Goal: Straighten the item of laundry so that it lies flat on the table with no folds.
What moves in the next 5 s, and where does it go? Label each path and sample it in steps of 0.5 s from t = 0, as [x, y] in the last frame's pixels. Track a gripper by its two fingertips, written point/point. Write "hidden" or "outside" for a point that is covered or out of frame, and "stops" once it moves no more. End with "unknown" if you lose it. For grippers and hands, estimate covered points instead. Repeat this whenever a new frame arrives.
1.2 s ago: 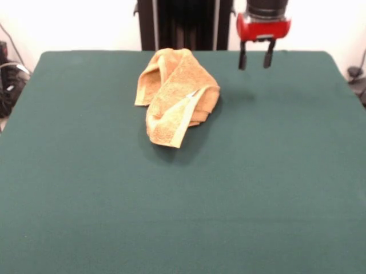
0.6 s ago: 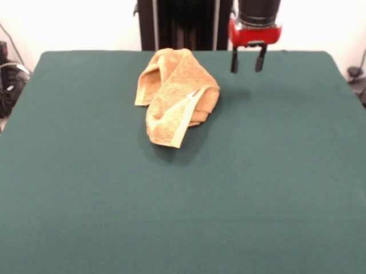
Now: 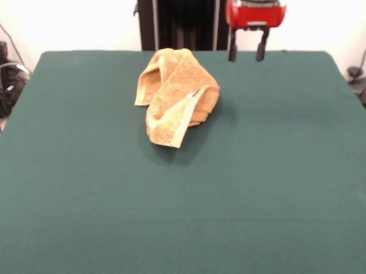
gripper: [254, 65]/[234, 65] [237, 69]/[215, 67] [211, 86]/[191, 83] [204, 102]/[186, 99] [204, 102]/[186, 98] [210, 96]/[191, 92] [218, 88]/[197, 85] [220, 102]/[198, 99] [223, 112]/[203, 107] [210, 92]/[192, 87] [202, 82]/[182, 75]

